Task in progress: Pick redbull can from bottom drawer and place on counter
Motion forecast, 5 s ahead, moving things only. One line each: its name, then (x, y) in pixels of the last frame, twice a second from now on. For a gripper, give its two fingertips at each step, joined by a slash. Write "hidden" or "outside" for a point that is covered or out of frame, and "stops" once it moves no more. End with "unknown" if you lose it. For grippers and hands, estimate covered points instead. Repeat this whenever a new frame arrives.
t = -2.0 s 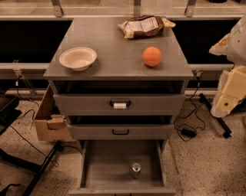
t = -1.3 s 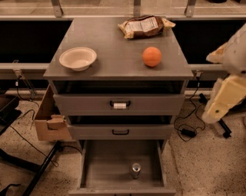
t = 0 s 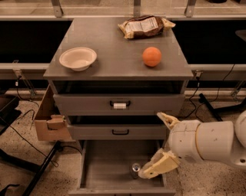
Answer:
robot gripper: (141, 175)/(158, 114) (140, 175)/(157, 116) (139, 173)/(155, 120) (140, 168)/(155, 123) (141, 168)/(155, 128) (141, 171)/(155, 135) (142, 175)/(155, 141) (143, 179)/(154, 148) (143, 179)/(154, 151) (140, 181)/(150, 154) (137, 181)/(148, 155)

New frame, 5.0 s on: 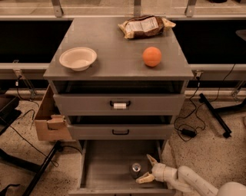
Red Bull can: (136, 171) (136, 171) (136, 172) (138, 170) (145, 160) (153, 151) (160, 132) (162, 113) (159, 110) (149, 78) (139, 46)
robot gripper: (137, 181)/(148, 155) (133, 179)/(142, 156) (132, 176)/(137, 162) (135, 170)/(137, 162) (143, 159)/(145, 151) (151, 148)/(153, 140) (158, 128)/(160, 120) (159, 109)/(162, 100) (156, 106)/(159, 96) (145, 70)/(148, 61) (134, 34)/(137, 25)

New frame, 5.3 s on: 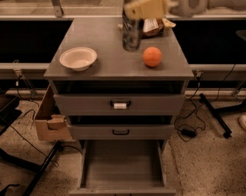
Red Bull can: (132, 25) (119, 14) (106, 3) (101, 1) (95, 2) (90, 4) (89, 14) (90, 23) (91, 28) (91, 28) (88, 29)
robot gripper: (126, 11)/(130, 1) outside outside outside outside outside (81, 3)/(86, 0) (84, 13)/(89, 9) (84, 18)/(90, 14) (84, 18)/(90, 14) (81, 20)/(90, 14)

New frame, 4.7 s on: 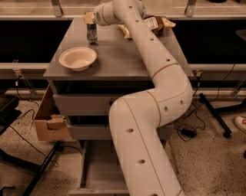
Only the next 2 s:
robot gripper: (84, 18)/(90, 14) (79, 21)/(92, 13) (73, 22)/(96, 10) (75, 18)/(98, 7) (80, 7)/(105, 0)

